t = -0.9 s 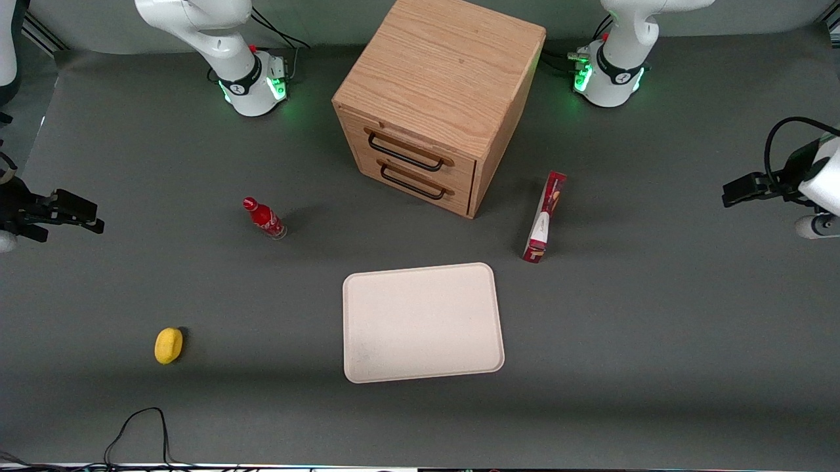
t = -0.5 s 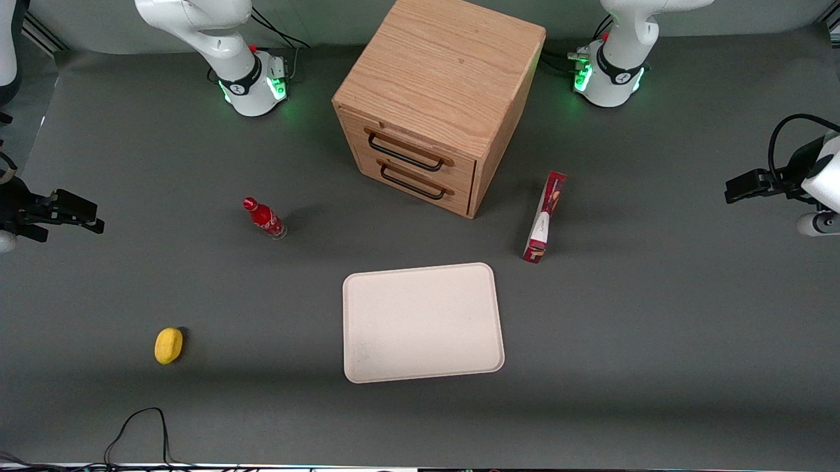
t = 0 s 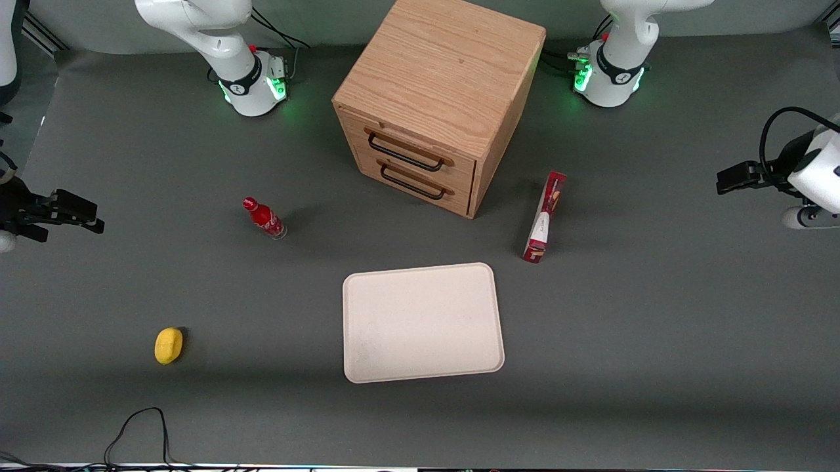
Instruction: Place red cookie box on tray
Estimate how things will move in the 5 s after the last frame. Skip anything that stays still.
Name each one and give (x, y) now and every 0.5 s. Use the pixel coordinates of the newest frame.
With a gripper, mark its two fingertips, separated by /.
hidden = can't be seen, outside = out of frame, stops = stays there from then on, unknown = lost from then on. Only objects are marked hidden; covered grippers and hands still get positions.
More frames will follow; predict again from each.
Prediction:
red cookie box: (545, 216) (545, 216) (545, 216) (545, 216) (545, 216) (545, 216) (545, 216) (567, 199) (590, 180) (613, 161) (562, 210)
gripper: (719, 188)/(775, 185) (649, 178)/(704, 181) (580, 174)/(631, 174) (554, 203)/(598, 204) (525, 203)/(562, 207) (526, 209)/(561, 215) (528, 212)/(559, 217) (544, 217)/(546, 217) (561, 207)/(562, 207) (610, 156)/(612, 156) (574, 198)/(576, 198)

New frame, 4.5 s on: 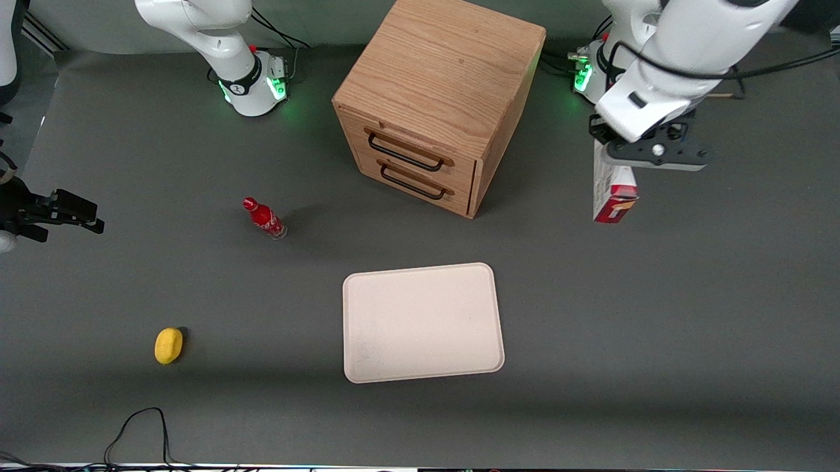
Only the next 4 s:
red cookie box: (614, 160) (558, 214) (503, 268) (478, 297) (479, 304) (479, 312) stops
gripper: (613, 154)/(614, 154) (565, 203)/(567, 203) (479, 274)/(481, 274) (478, 304)/(479, 303) (480, 312)/(481, 312) (475, 312)/(485, 310) (463, 316)/(499, 308) (480, 279)/(523, 275) (599, 209)/(647, 207)

